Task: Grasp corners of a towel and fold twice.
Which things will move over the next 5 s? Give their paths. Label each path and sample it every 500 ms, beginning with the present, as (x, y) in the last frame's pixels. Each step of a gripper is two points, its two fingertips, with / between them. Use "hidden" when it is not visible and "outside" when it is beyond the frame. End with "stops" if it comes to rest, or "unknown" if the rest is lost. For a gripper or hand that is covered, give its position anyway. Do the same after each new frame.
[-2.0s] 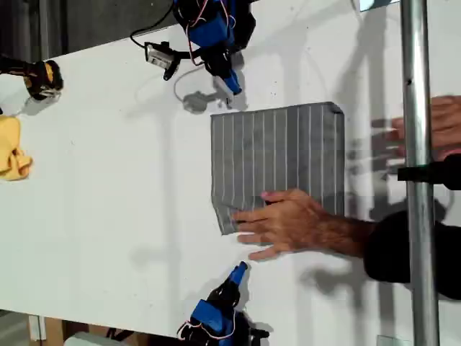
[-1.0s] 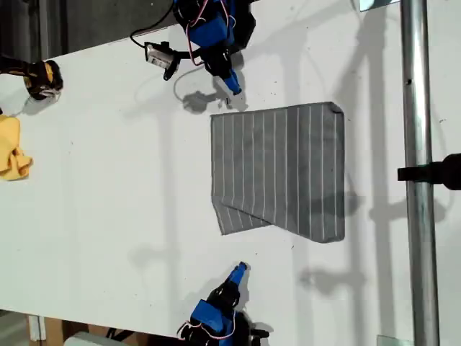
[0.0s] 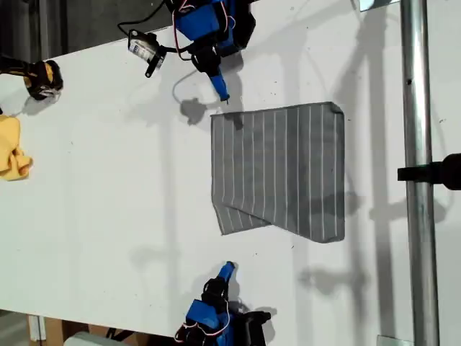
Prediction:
robot's left gripper: (230, 262)/(230, 262) (231, 263)/(231, 262) (232, 264)/(232, 263) (231, 264)/(231, 264) (231, 264)/(231, 264) (232, 265)/(232, 264) (232, 265)/(232, 264) (232, 265)/(232, 265) (232, 265)/(232, 265) (237, 272)/(237, 272) (275, 245)/(275, 244)
robot's right gripper: (223, 100)/(223, 100) (253, 104)/(253, 103) (293, 106)/(293, 106) (331, 109)/(323, 103) (331, 98)/(314, 85) (329, 102)/(311, 87) (323, 108)/(307, 92) (331, 109)/(318, 97) (330, 111)/(328, 109) (321, 114)/(321, 114) (317, 117)/(317, 117)

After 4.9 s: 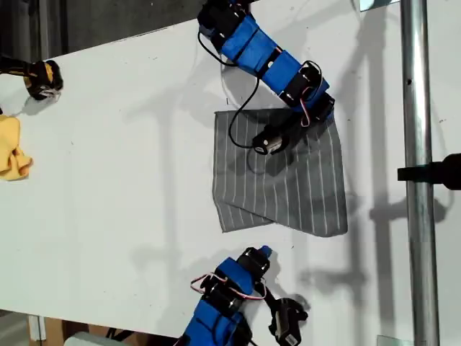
gray striped towel: (279, 170) (279, 170) (279, 170) (279, 170) (278, 171) (277, 171) (274, 172) (263, 173) (255, 177) (249, 180) (235, 178)
robot's left gripper: (267, 249)/(268, 249) (307, 240)/(308, 240) (315, 244)/(339, 238) (321, 232)/(345, 225) (318, 229)/(339, 221) (312, 233)/(327, 223) (306, 246)/(312, 242) (297, 248)/(298, 248) (293, 247)/(294, 246) (261, 240)/(261, 240) (226, 235)/(227, 234)
robot's right gripper: (318, 117)/(317, 117) (317, 117)/(317, 117) (315, 119)/(315, 119) (313, 120)/(313, 119) (313, 120)/(312, 120) (310, 119)/(310, 119) (308, 120)/(307, 119) (303, 120)/(303, 120) (295, 119)/(295, 119) (276, 127)/(276, 127) (233, 130)/(233, 130)

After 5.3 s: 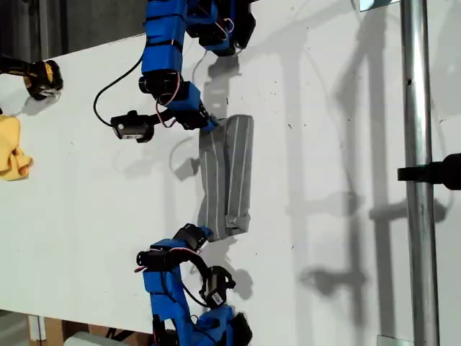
robot's left gripper: (207, 233)/(207, 233) (196, 235)/(196, 235) (213, 235)/(214, 235) (230, 231)/(231, 231) (234, 230)/(235, 229) (227, 240)/(235, 230) (222, 264)/(228, 253) (235, 279)/(238, 268) (245, 271)/(246, 266) stops
robot's right gripper: (210, 127)/(210, 127) (192, 124)/(192, 123) (213, 121)/(213, 121) (233, 117)/(233, 116) (243, 114)/(242, 113) (231, 101)/(225, 85) (226, 78)/(222, 56) (232, 76)/(233, 44) (230, 78)/(233, 46) (232, 101)/(237, 73) (235, 123)/(239, 100)

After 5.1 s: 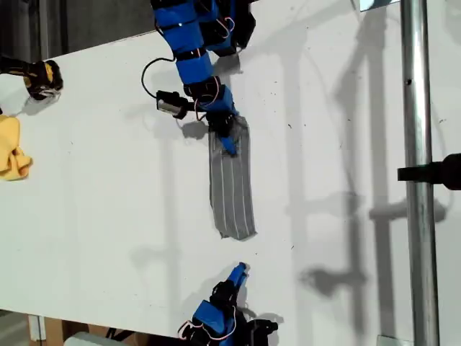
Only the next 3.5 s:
gray striped towel: (231, 177) (229, 168) (231, 136) (231, 156) (231, 161) (231, 165) stops
robot's right gripper: (235, 132)/(239, 111) (227, 131)/(227, 130) (226, 93)/(226, 92) (224, 152)/(224, 152) (239, 177)/(240, 168) (226, 160)/(226, 148) (227, 171)/(226, 160) (211, 121)/(211, 120)

